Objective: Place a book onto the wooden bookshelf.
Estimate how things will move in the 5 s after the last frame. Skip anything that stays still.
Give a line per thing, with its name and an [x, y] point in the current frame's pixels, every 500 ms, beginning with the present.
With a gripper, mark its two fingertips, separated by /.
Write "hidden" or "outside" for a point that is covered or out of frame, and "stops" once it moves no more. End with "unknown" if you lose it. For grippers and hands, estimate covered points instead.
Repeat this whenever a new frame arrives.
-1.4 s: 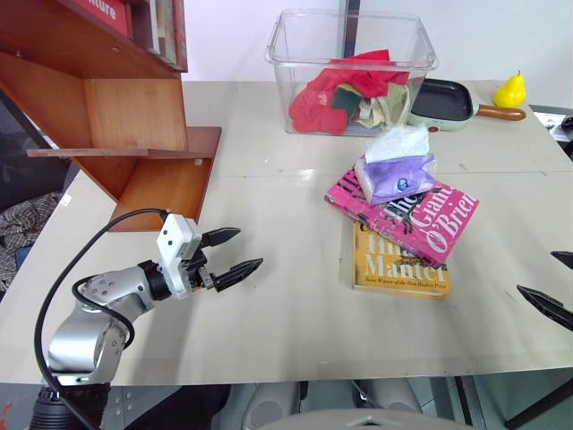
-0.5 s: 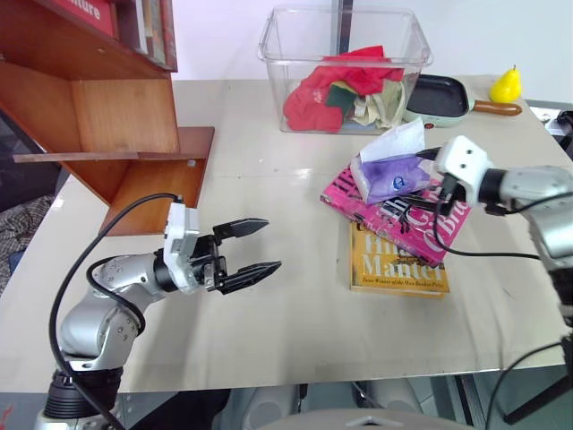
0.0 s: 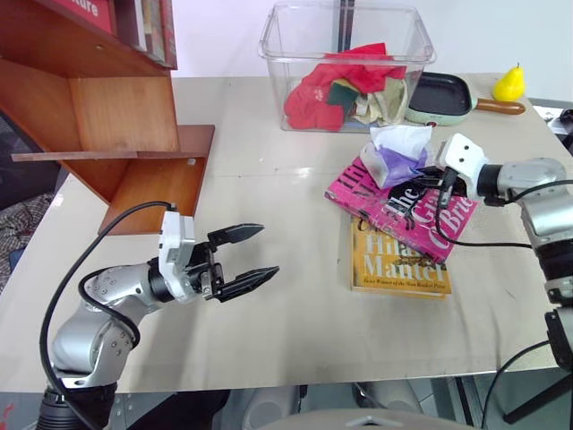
purple tissue pack: [396, 157] [447, 190] [499, 224] [540, 251] [544, 249] [547, 247] [546, 245] [546, 245] [546, 248] [546, 249] [543, 245]
pink book: [401, 202] [401, 202] [401, 202] [401, 202] [392, 199] [384, 196] [376, 193] [378, 193] [383, 194] [385, 194] [356, 161]
wooden bookshelf: [108, 106] [108, 106] [108, 106] [108, 106] [111, 105] [115, 104] [116, 103] [116, 103] [125, 102] [129, 101] [120, 103]
left gripper: [264, 227]/[279, 268] [278, 226]/[294, 262] [291, 225]/[309, 257] [301, 227]/[322, 252] [296, 227]/[317, 244] [291, 227]/[312, 237] [311, 221]/[314, 224] [339, 198]/[329, 219] [355, 188]/[346, 212] [357, 192]/[353, 205] [330, 173]/[329, 178]
right gripper: [414, 169]/[405, 179] [447, 186]/[436, 197] [480, 203]/[467, 215] [487, 222]/[483, 227] [469, 223]/[466, 228] [451, 224]/[448, 229] [460, 225]/[446, 243] [476, 249]/[449, 295] [479, 256]/[451, 300] [479, 256]/[449, 299] [459, 247]/[432, 292]

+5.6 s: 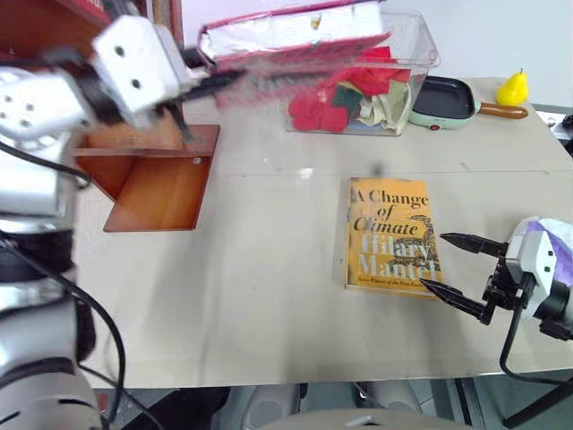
purple tissue pack: [543, 245] [540, 239] [537, 234] [535, 231] [537, 232] [543, 238] [535, 238] [535, 238] [538, 238] [542, 241] [543, 242]
pink book: [295, 52] [227, 57] [158, 62] [76, 56] [44, 103] [82, 150] [72, 170] [64, 171] [70, 168] [78, 163] [81, 163]
wooden bookshelf: [114, 103] [103, 106] [92, 109] [81, 113] [78, 118] [90, 118] [81, 121] [74, 121] [80, 118] [89, 114] [91, 114]
left gripper: [247, 72]/[244, 63] [178, 72]/[175, 61] [109, 72]/[106, 60] [22, 68]/[21, 54] outside [58, 147]/[58, 159] [23, 159]/[18, 178] [14, 141]/[2, 186] [184, 224]/[202, 268] [232, 245]/[256, 278] [236, 249]/[259, 277]
right gripper: [440, 236]/[419, 279] [431, 229]/[413, 272] [422, 222]/[408, 265] [412, 218]/[400, 258] [408, 214]/[396, 256] [408, 197]/[392, 245] [406, 191]/[389, 237] [400, 185]/[387, 231] [408, 186]/[394, 233] [419, 194]/[403, 242] [437, 204]/[417, 249]

